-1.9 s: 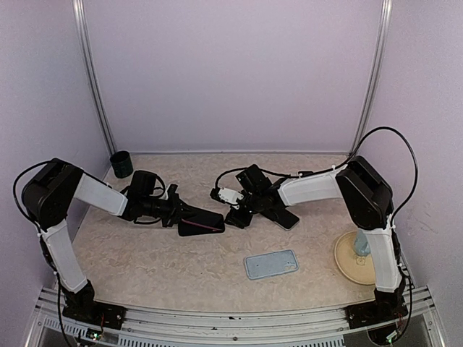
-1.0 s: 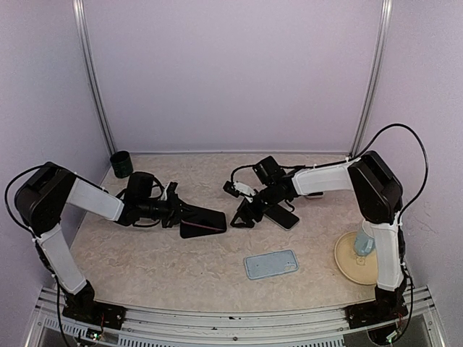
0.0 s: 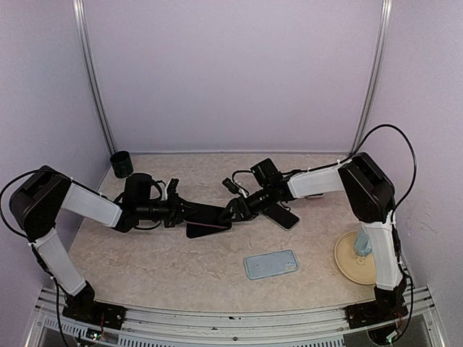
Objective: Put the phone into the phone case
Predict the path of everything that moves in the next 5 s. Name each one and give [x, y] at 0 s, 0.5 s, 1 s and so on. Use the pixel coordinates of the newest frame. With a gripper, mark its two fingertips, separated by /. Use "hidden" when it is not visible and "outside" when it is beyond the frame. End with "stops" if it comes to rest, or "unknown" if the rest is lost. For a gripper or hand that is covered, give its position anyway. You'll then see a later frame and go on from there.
black phone with purple edge: [207, 215] [208, 215] [209, 216] [209, 214] [208, 213] [206, 210] [208, 206] [212, 207] [216, 214] [216, 212] [218, 210]
black phone case: [208, 226] [209, 226] [210, 226] [209, 222] [208, 218] [206, 213] [208, 208] [212, 208] [216, 214] [216, 213] [218, 211]
robot's left gripper: [199, 212]/[200, 211] [200, 213]/[200, 212] [201, 214]/[201, 213] [201, 212]/[201, 211] [199, 213]/[200, 210] [193, 209]/[195, 204] [174, 199]/[181, 190] [176, 197]/[183, 189] [190, 206]/[196, 199] [196, 208]/[199, 204] [198, 205]/[199, 203]
robot's right gripper: [219, 221]/[228, 220] [217, 221]/[222, 223] [218, 221]/[221, 223] [219, 217]/[220, 219] [219, 215]/[219, 217] [218, 211]/[218, 212] [221, 205]/[220, 205] [227, 209]/[227, 209] [230, 212]/[230, 212] [231, 212]/[231, 211] [233, 208]/[233, 208]

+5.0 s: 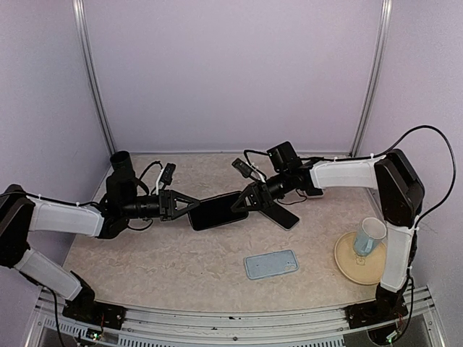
black phone with purple edge: [218, 210] [217, 207] [217, 204] [223, 193] [224, 187] [220, 191] [219, 195] [217, 196] [216, 200] [217, 203] [218, 205]
black phone case: [218, 211] [217, 207] [217, 204] [223, 193] [224, 188] [220, 192] [219, 195] [217, 196] [216, 200] [217, 203] [218, 205]
robot's left gripper: [198, 205]/[199, 203] [198, 202]/[199, 201] [194, 199]/[199, 197] [195, 201]/[200, 197] [199, 204]/[203, 200] [202, 205]/[203, 203] [202, 207]/[203, 206] [200, 209]/[202, 208] [189, 197]/[194, 193] [186, 194]/[190, 190] [194, 198]/[194, 197]
robot's right gripper: [233, 209]/[232, 208] [233, 206]/[233, 206] [231, 202]/[231, 202] [238, 193]/[238, 193] [238, 189]/[238, 189] [235, 191]/[234, 191] [234, 197]/[233, 197] [231, 199]/[231, 198] [230, 200]/[230, 200] [232, 205]/[231, 205] [232, 205]/[231, 204]

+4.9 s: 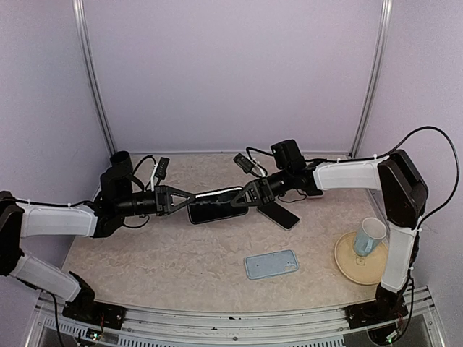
black phone with purple edge: [218, 205] [216, 205] [213, 207] [222, 199] [225, 194] [223, 191] [223, 189] [225, 193] [221, 201] [220, 201] [219, 204]
black phone case: [218, 205] [216, 205] [213, 207] [222, 199] [225, 194] [223, 192] [223, 190] [225, 194] [221, 201] [220, 202] [219, 205]
robot's left gripper: [193, 198]/[194, 197] [191, 197]/[191, 197] [188, 198]/[188, 197] [182, 192]/[183, 187] [192, 200]/[196, 195] [200, 203]/[202, 201] [200, 202]/[201, 201] [192, 196]/[196, 193] [194, 193]/[197, 190] [197, 194]/[198, 193] [198, 197]/[198, 196]
robot's right gripper: [231, 204]/[231, 204] [231, 204]/[231, 204] [230, 205]/[230, 205] [240, 198]/[239, 198] [239, 192]/[239, 192] [235, 191]/[235, 191] [237, 190]/[237, 190] [240, 194]/[240, 194] [234, 202]/[234, 202] stops

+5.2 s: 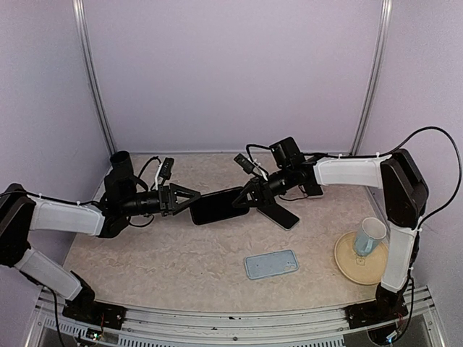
black phone with purple edge: [219, 205] [219, 205] [216, 203] [215, 213] [215, 227] [216, 231] [216, 231] [213, 227] [205, 217] [208, 219] [208, 219]
black phone case: [219, 206] [219, 205] [216, 204] [215, 214] [215, 228] [216, 231] [216, 232] [213, 228] [205, 218] [208, 220] [208, 220]
robot's left gripper: [198, 199]/[200, 196] [208, 204]/[210, 202] [210, 203]/[210, 203] [206, 211]/[207, 212] [212, 225]/[214, 227] [211, 229]/[212, 231] [213, 227]/[215, 230] [211, 229]/[213, 231] [203, 215]/[205, 217] [206, 217]/[208, 218] [207, 218]/[208, 219]
robot's right gripper: [233, 205]/[233, 204] [233, 204]/[232, 203] [233, 200]/[232, 200] [237, 206]/[235, 195] [232, 222]/[226, 208] [229, 221]/[228, 218] [233, 214]/[232, 213] [242, 204]/[234, 199] [236, 226]/[232, 198] [225, 228]/[226, 191] [220, 235]/[219, 198]

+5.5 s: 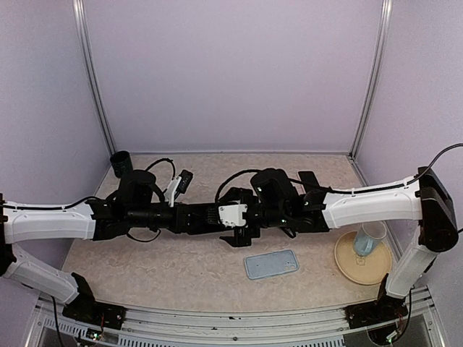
black phone with purple edge: [208, 218] [208, 217] [209, 218] [214, 220] [216, 209] [217, 203] [218, 201] [218, 200] [217, 201] [217, 198] [227, 185]
black phone case: [208, 218] [208, 218] [209, 219] [214, 221] [216, 210] [217, 204] [218, 202] [218, 201] [217, 202] [217, 199] [227, 186]
robot's left gripper: [205, 217]/[207, 217] [206, 216]/[207, 216] [205, 215]/[206, 216] [194, 199]/[203, 200] [178, 194]/[189, 192] [182, 205]/[192, 203] [187, 205]/[195, 203] [191, 203]/[192, 203] [189, 206]/[190, 205] [175, 193]/[185, 189] [163, 194]/[181, 187]
robot's right gripper: [221, 238]/[220, 202] [216, 235]/[217, 201] [216, 230]/[216, 203] [215, 236]/[215, 209] [216, 227]/[219, 200] [216, 213]/[223, 188] [220, 214]/[226, 189] [219, 215]/[225, 189] [218, 216]/[224, 191] [219, 215]/[226, 191] [228, 194]/[240, 175]

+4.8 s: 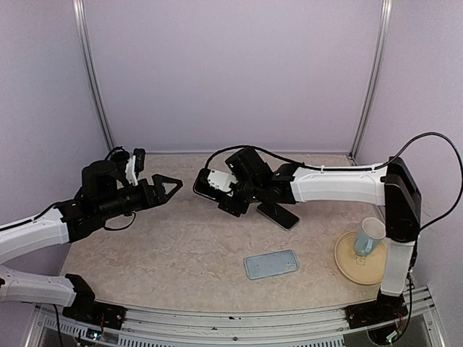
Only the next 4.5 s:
black phone with purple edge: [219, 190] [245, 175] [261, 168] [268, 170] [271, 174] [272, 177] [272, 178] [273, 181] stops
black phone case: [219, 191] [245, 175] [261, 169] [268, 171] [271, 175] [272, 178] [272, 179] [273, 181] stops
robot's left gripper: [164, 189]/[181, 183] [162, 196]/[180, 189] [161, 197]/[179, 190] [161, 198]/[179, 191] [161, 198]/[179, 191] [160, 200]/[178, 193] stops
robot's right gripper: [222, 204]/[232, 181] [248, 181]/[264, 168] [256, 180]/[274, 172] [264, 178]/[282, 174] [265, 180]/[283, 178] [265, 184]/[283, 183] [264, 184]/[283, 184] [264, 184]/[284, 184] [263, 185]/[284, 184] [260, 186]/[282, 185]

